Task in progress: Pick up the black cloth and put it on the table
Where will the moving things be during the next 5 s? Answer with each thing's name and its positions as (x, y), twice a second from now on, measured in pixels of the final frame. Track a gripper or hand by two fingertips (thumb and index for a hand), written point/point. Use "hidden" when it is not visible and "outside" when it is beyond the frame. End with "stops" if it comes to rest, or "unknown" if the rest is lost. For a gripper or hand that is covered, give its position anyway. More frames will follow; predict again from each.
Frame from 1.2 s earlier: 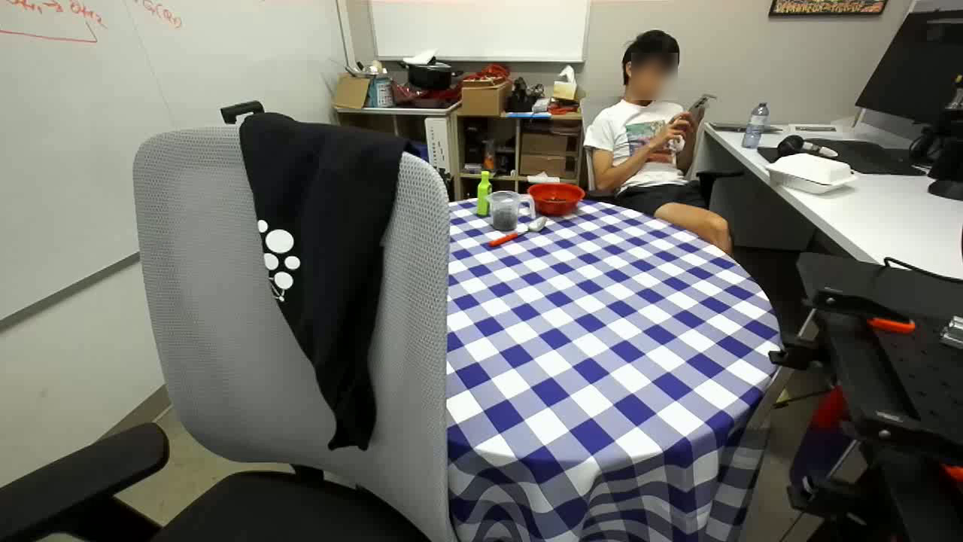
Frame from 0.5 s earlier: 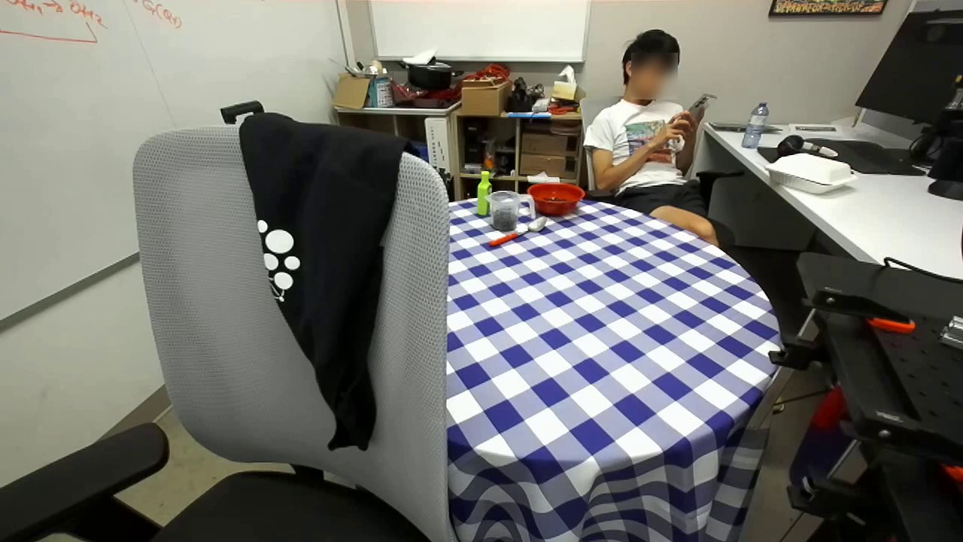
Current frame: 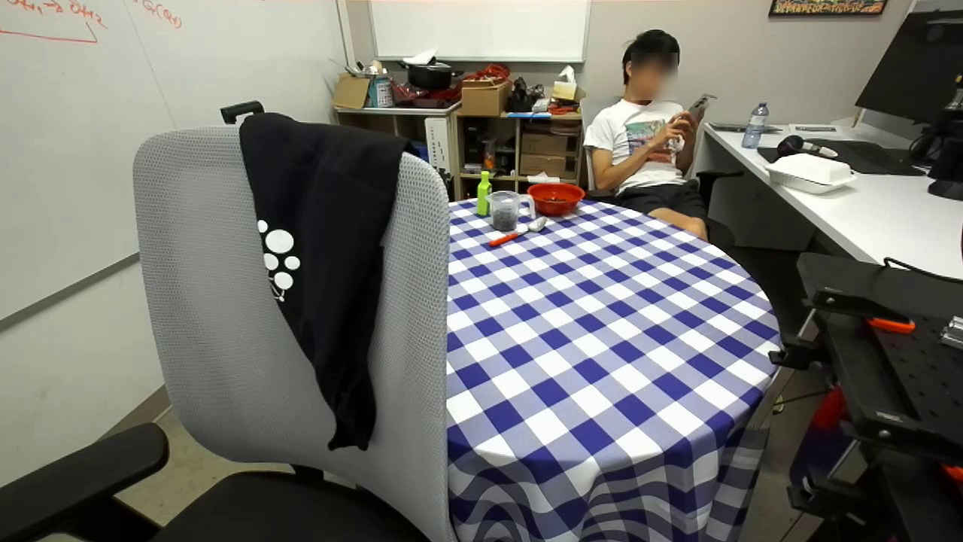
hand on the right: (692, 111)/(701, 108) (692, 114)/(703, 111) (688, 116)/(698, 115) stops
gripper: outside outside outside (500, 19)/outside (485, 20)/outside (477, 65)/(403, 20) (492, 114)/(434, 78) (451, 121)/(390, 81) (435, 146)/(364, 106) (427, 160)/(363, 124) (392, 145)/(369, 130)

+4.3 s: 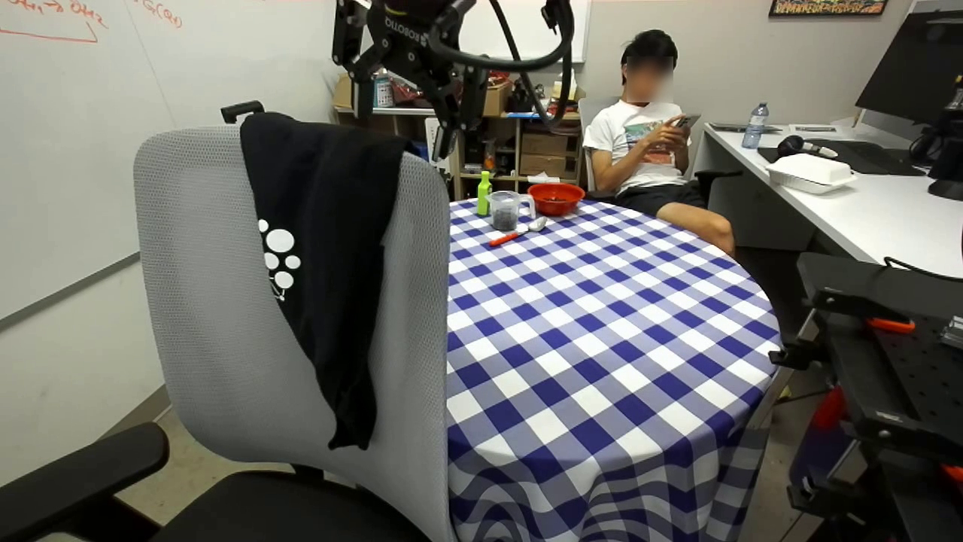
black cloth: (327, 248) (328, 249) (329, 250) (337, 189) (346, 118) (355, 47) (366, 54) (378, 67) (398, 159) (458, 246) (491, 266)
gripper: (434, 157)/(362, 118) (403, 152)/(366, 130) (378, 128)/(375, 126) outside outside outside outside outside (386, 49)/(385, 48) (470, 124)/(469, 123) (549, 142)/(541, 130)

